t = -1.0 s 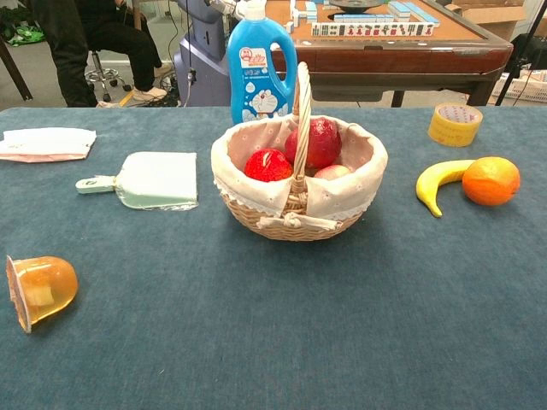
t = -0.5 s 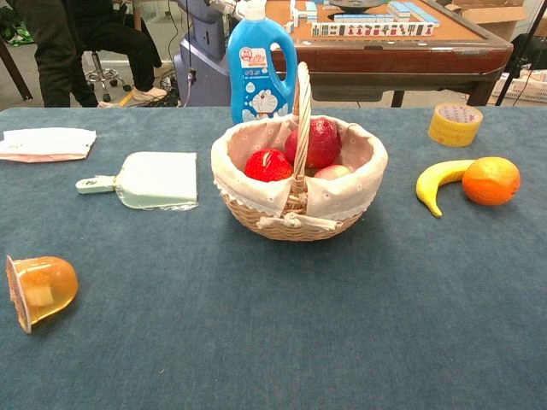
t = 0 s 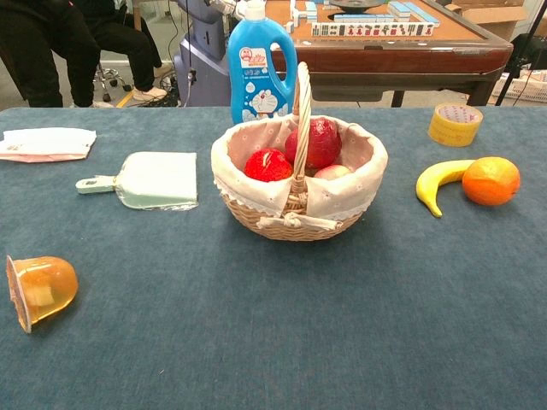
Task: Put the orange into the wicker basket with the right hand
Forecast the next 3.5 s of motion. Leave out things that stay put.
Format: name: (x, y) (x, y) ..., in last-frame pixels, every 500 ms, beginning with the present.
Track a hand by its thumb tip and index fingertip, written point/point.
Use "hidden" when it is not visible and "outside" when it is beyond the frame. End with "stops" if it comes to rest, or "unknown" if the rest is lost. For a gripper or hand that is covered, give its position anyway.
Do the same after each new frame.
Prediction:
orange: (491, 181) (491, 181) (479, 180) (428, 150) (376, 128) (332, 166) stops
right robot hand: outside (542, 193)/(504, 129) (494, 195)/(463, 147) (445, 168)/(417, 123) (401, 136)/(370, 73) (391, 143)/(356, 62) (475, 126)/(442, 36) outside

